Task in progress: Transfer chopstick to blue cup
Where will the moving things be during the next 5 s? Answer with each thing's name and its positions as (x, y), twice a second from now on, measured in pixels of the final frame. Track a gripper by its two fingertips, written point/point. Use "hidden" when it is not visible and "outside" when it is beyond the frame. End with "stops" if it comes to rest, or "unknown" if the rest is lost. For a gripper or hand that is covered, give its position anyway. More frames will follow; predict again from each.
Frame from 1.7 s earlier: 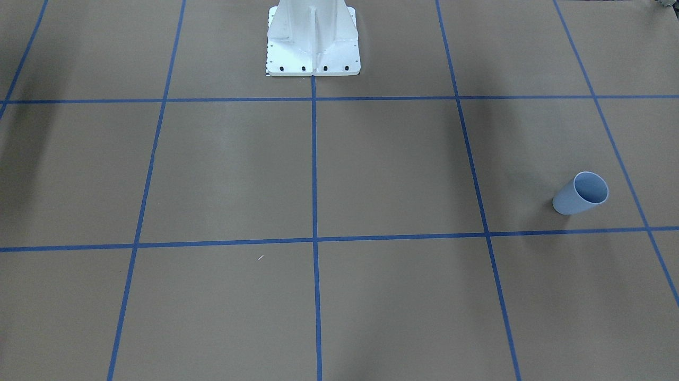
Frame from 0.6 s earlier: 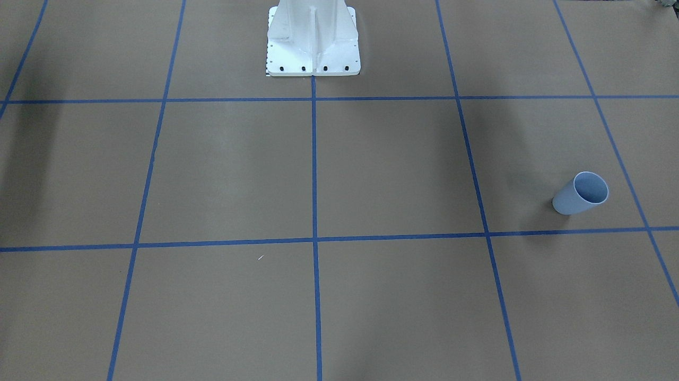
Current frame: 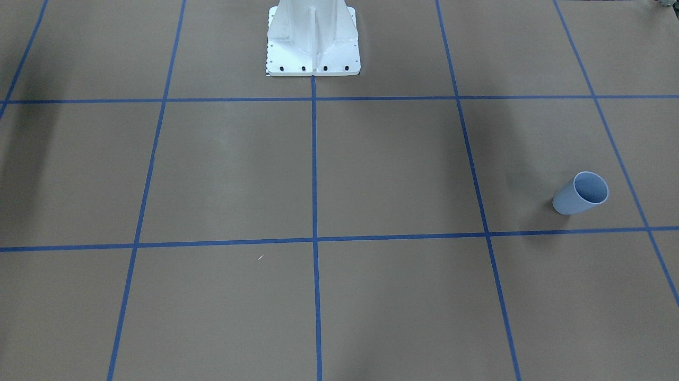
blue cup: (580, 194) (580, 194) (580, 194) (570, 191) (560, 189) (529, 184) (431, 170) (366, 158) (326, 147) (310, 142) (311, 142)
right gripper: outside outside (606, 183)/(650, 192) (593, 184)/(623, 191) (579, 185)/(597, 190) (545, 183)/(552, 186) (445, 169)/(452, 171) (378, 156)/(385, 158) (337, 144)/(344, 147) (315, 138)/(333, 140) (359, 145)/(395, 151)

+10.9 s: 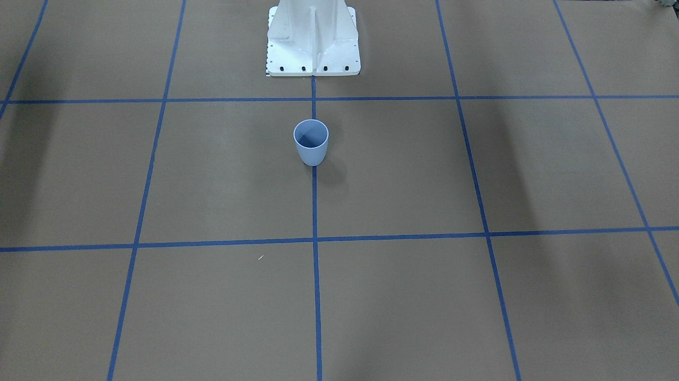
pink chopstick: hidden hidden (95, 129) (178, 123) (261, 117) (325, 115) (325, 128) (325, 141) stops
left gripper: outside outside (80, 130)/(90, 124) (173, 122)/(183, 117) (267, 115)/(275, 110) (338, 111)/(347, 106) (339, 120)/(352, 113) (339, 129)/(358, 120) (243, 155)/(282, 143) (146, 181)/(206, 167) outside

